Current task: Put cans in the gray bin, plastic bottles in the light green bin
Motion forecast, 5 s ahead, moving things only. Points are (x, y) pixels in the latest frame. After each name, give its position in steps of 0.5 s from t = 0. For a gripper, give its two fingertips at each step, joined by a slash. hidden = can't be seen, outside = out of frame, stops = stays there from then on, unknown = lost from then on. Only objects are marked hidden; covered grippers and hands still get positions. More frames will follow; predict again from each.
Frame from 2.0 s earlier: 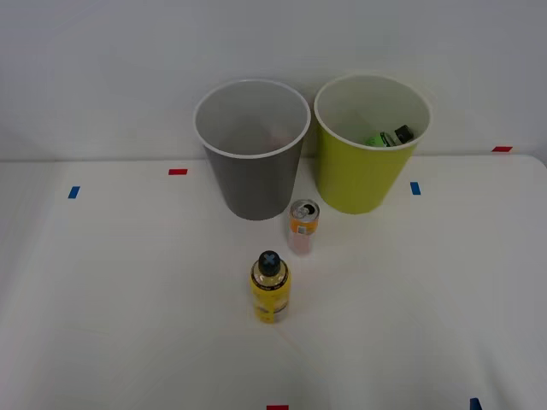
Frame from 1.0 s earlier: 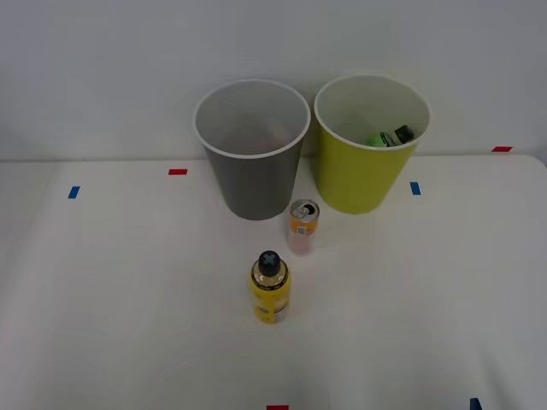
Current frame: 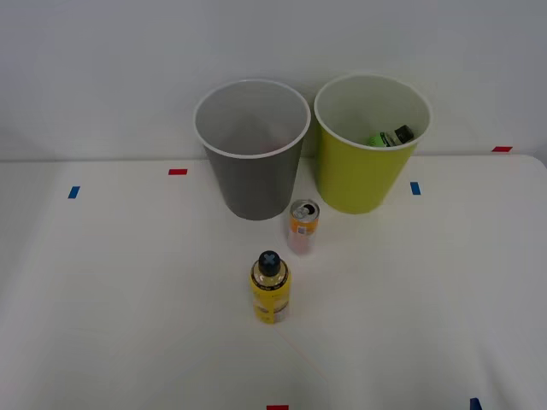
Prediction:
yellow bottle with black cap: (270, 289) (270, 289) (270, 289) (270, 289) (270, 289) (270, 289) (270, 289) (270, 289) (270, 289) (260, 285) (256, 286)
blue-fingered gripper: (472, 399)/(476, 398) (472, 399)/(476, 398) (472, 399)/(476, 398) (462, 401)/(481, 396) (439, 405)/(500, 388) (406, 382)/(480, 361) (361, 329)/(428, 310) (325, 284)/(387, 269) (297, 243)/(354, 228) (281, 225)/(335, 210) (274, 217)/(327, 203)

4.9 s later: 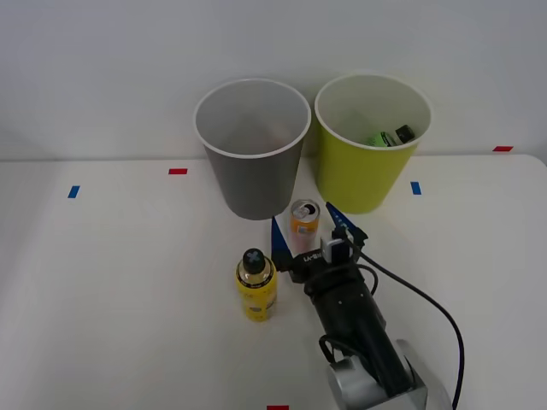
orange and pink can: (303, 226) (303, 226) (303, 226) (303, 226) (308, 228) (313, 230) (325, 200) (339, 161) (352, 122) (307, 64) (282, 37)
blue-fingered gripper: (273, 217)/(327, 203) (274, 214)/(327, 200) (276, 213)/(329, 199) (278, 213)/(325, 200) (291, 215)/(323, 209) (298, 217)/(328, 213) (314, 183)/(340, 182) (332, 140)/(354, 142) (350, 97)/(368, 103) (298, 36)/(326, 48) (264, 8)/(300, 15)

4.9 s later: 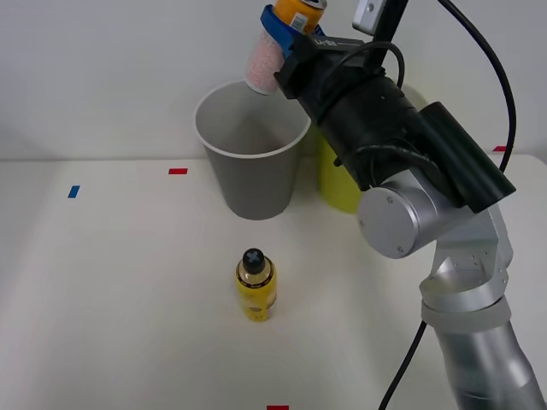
orange and pink can: (285, 36) (262, 44) (253, 52) (250, 98) (242, 165) hidden hidden hidden hidden hidden hidden
blue-fingered gripper: (268, 6)/(303, 15) (243, 18)/(280, 20) (233, 22)/(272, 22) (219, 19)/(268, 17) (216, 26)/(285, 24) (266, 58)/(330, 60) (316, 90)/(376, 97) (383, 221)/(445, 213) (415, 297)/(485, 280) (428, 334)/(499, 316) (442, 371)/(513, 351)

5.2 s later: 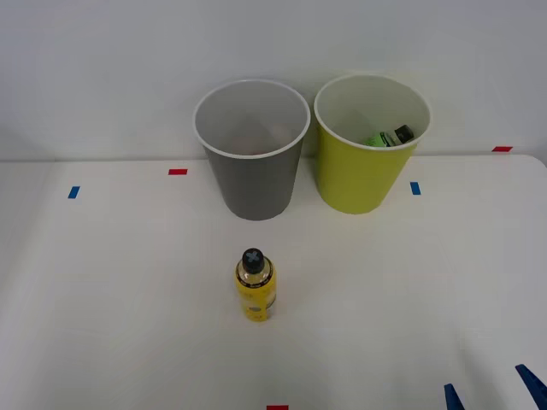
blue-fingered gripper: (448, 385)/(519, 366) (457, 394)/(530, 374) (468, 397)/(539, 378) (477, 398)/(545, 381) (461, 408)/(532, 387) (463, 408)/(534, 388) stops

